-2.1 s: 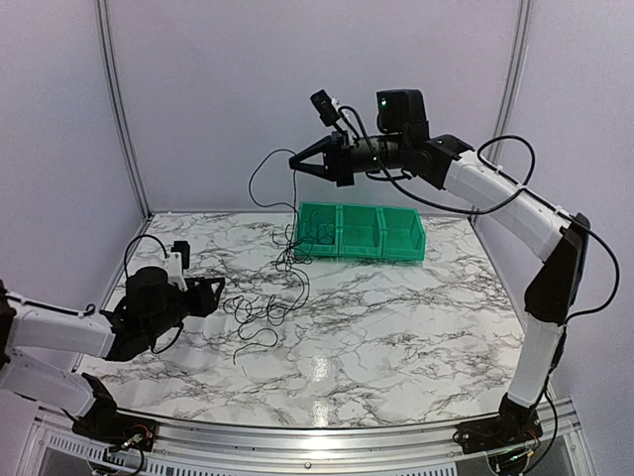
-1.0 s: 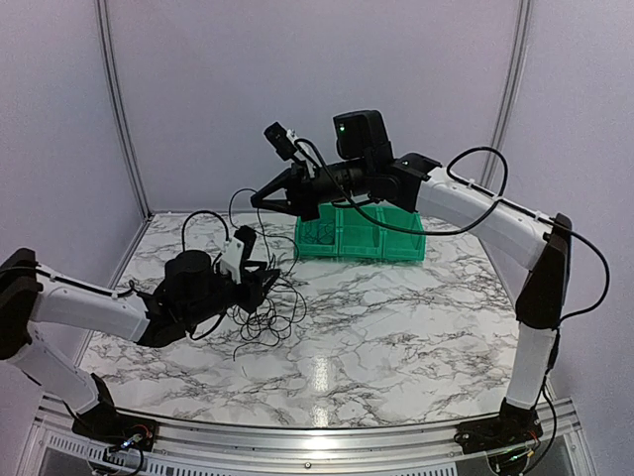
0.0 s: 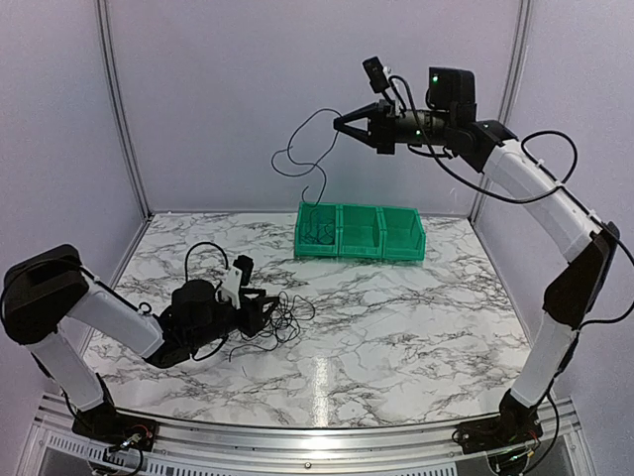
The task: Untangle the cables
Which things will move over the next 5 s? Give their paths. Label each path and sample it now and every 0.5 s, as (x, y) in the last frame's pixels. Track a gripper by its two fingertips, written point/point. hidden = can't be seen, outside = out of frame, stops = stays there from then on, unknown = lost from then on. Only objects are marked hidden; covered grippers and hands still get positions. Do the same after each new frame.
thin black cable: (307, 161) (351, 188) (358, 202) (358, 209) (363, 211) (363, 215) (358, 223) (356, 228) stops
robot's left gripper: (265, 294)/(279, 301) (243, 225)/(270, 229) (232, 197)/(270, 208) (212, 213)/(247, 221) (211, 211)/(246, 219) (211, 211)/(246, 219) (212, 211)/(246, 219) (212, 211)/(246, 219) (212, 210)/(246, 218) (222, 222)/(259, 226) (208, 225)/(245, 227)
robot's right gripper: (336, 124)/(336, 124) (372, 162)/(372, 162) (376, 177)/(376, 177) (374, 183)/(374, 183) (382, 198)/(383, 198) (376, 207)/(376, 207) (364, 215)/(364, 215) (356, 226)/(369, 223) (355, 217)/(367, 213) (313, 255)/(319, 244) (302, 315)/(306, 302)

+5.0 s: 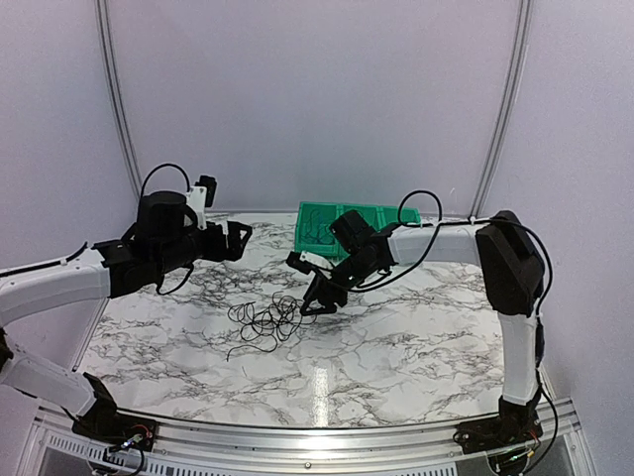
thin black cable: (277, 313) (277, 313) (279, 307) (280, 305) (281, 281) (320, 156) (319, 207) (315, 246) (316, 247) (318, 245) (323, 242)
robot's left gripper: (213, 227)/(250, 230) (203, 226)/(239, 230) (237, 276)/(260, 281) (262, 300)/(284, 303) (271, 305)/(286, 305) (267, 311)/(280, 310) (256, 270)/(275, 271) (280, 244)/(296, 253) (317, 247)/(332, 264) (328, 258)/(335, 267) (319, 283)/(321, 286)
robot's right gripper: (302, 313)/(306, 300) (295, 309)/(296, 309) (291, 288)/(291, 288) (288, 284)/(288, 283) (290, 256)/(290, 255) (339, 116)/(339, 115) (338, 207)/(338, 206) (334, 220)/(334, 220) (331, 224)/(331, 224) (331, 221)/(331, 221) (337, 212)/(337, 212)

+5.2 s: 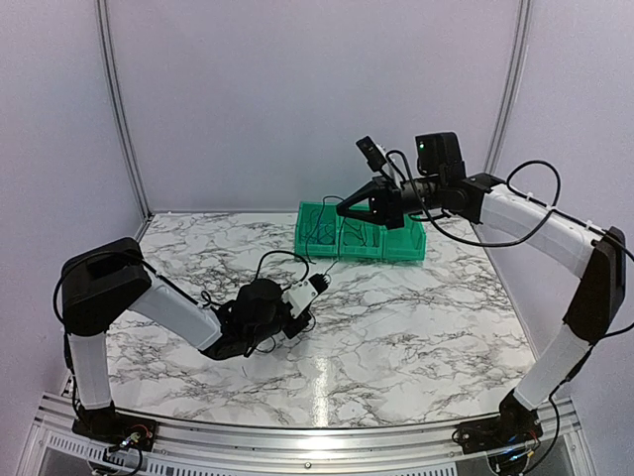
thin black cable: (326, 240) (320, 244) (329, 234) (346, 224) (345, 231) (343, 235) (342, 236) (343, 238) (342, 241) stops
robot's left gripper: (310, 296)/(313, 299) (297, 312)/(299, 314) (278, 310)/(285, 319) (269, 281)/(286, 295) (299, 246)/(317, 254) (311, 252)/(325, 257) (295, 254)/(312, 258) (310, 258)/(325, 262) (318, 264)/(318, 264) (304, 288)/(304, 288) (299, 300)/(300, 300)
robot's right gripper: (339, 210)/(338, 210) (340, 210)/(340, 209) (357, 195)/(357, 194) (370, 191)/(370, 191) (368, 197)/(368, 197) stops

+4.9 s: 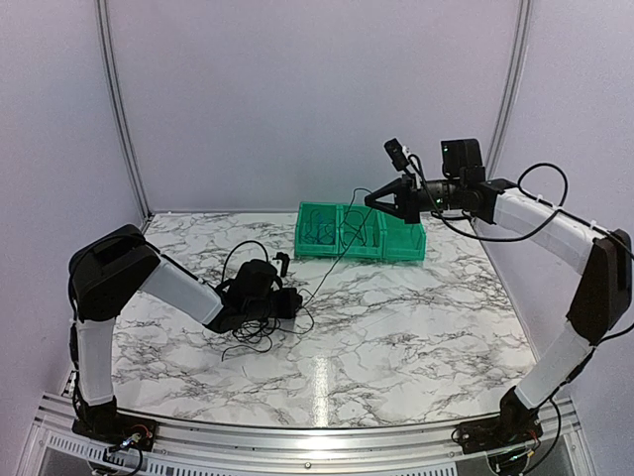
thin black cable: (339, 247) (343, 223) (348, 205) (357, 202) (359, 211) (361, 216) (362, 220) (362, 225) (361, 231) stops
robot's left gripper: (299, 299)/(300, 299) (292, 280)/(312, 282) (269, 224)/(304, 236) (251, 216)/(286, 237) (239, 217)/(275, 236) (206, 216)/(248, 228) (201, 210)/(243, 222) (204, 212)/(245, 225) (206, 213)/(247, 227) (207, 213)/(248, 228) (212, 217)/(252, 232)
robot's right gripper: (366, 201)/(366, 201) (369, 192)/(369, 192) (370, 163)/(371, 163) (374, 161)/(375, 161) (376, 177)/(376, 177) (383, 169)/(384, 169) (384, 170)/(384, 169) (368, 210)/(368, 209) (349, 218)/(350, 218) (356, 216)/(356, 215) (358, 223)/(360, 222)

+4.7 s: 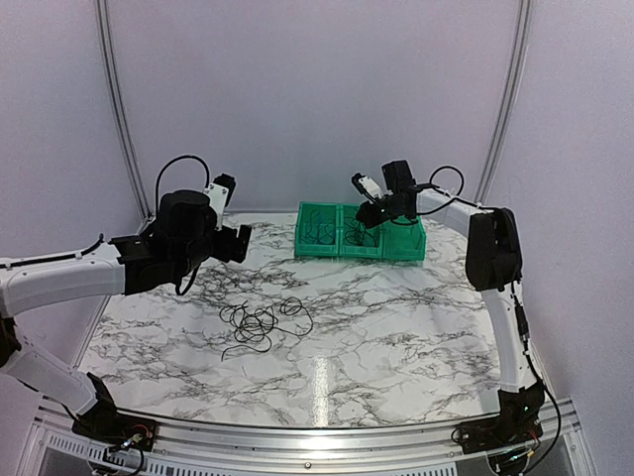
robot's left gripper: (208, 215)/(249, 229) (212, 217)/(252, 232) (212, 217)/(252, 232) (223, 227)/(262, 243) (243, 256)/(277, 264) (221, 283)/(256, 286) (218, 287)/(252, 288) (214, 284)/(249, 285) (216, 287)/(250, 288) (231, 293)/(264, 295) (248, 294)/(279, 299)
robot's right gripper: (358, 218)/(358, 218) (357, 227)/(363, 224) (365, 205)/(376, 199) (377, 201)/(388, 190) (340, 268)/(343, 260) (303, 300)/(307, 288) (306, 304)/(309, 293) (304, 308)/(308, 296) (304, 308)/(304, 306) (303, 309)/(304, 307) (299, 301)/(299, 300)

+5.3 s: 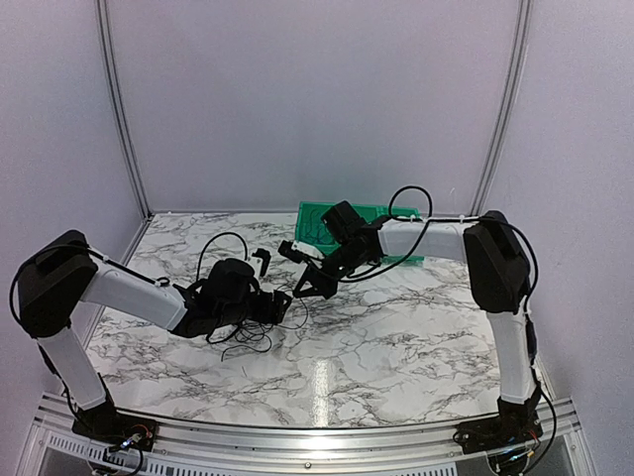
long thin black cable: (261, 321) (262, 310) (275, 313) (277, 315) (278, 315) (283, 311) (287, 310) (290, 305) (299, 279) (315, 248) (331, 219)
robot's left gripper: (261, 294)/(289, 300) (273, 289)/(280, 290) (255, 289)/(270, 292) (275, 265)/(288, 269) (284, 266)/(284, 266) (266, 279)/(267, 279) (256, 301)/(272, 305) (280, 311)/(293, 318) (292, 323)/(292, 323) (283, 324)/(287, 326) (266, 324)/(269, 325)
robot's right gripper: (295, 295)/(295, 295) (294, 259)/(295, 259) (308, 244)/(308, 244) (307, 256)/(307, 255) (308, 256)/(308, 256) (325, 233)/(325, 232) (327, 226)/(327, 225) (329, 216)/(329, 216) (348, 127)/(348, 127) (382, 67)/(382, 67) (432, 30)/(432, 29)

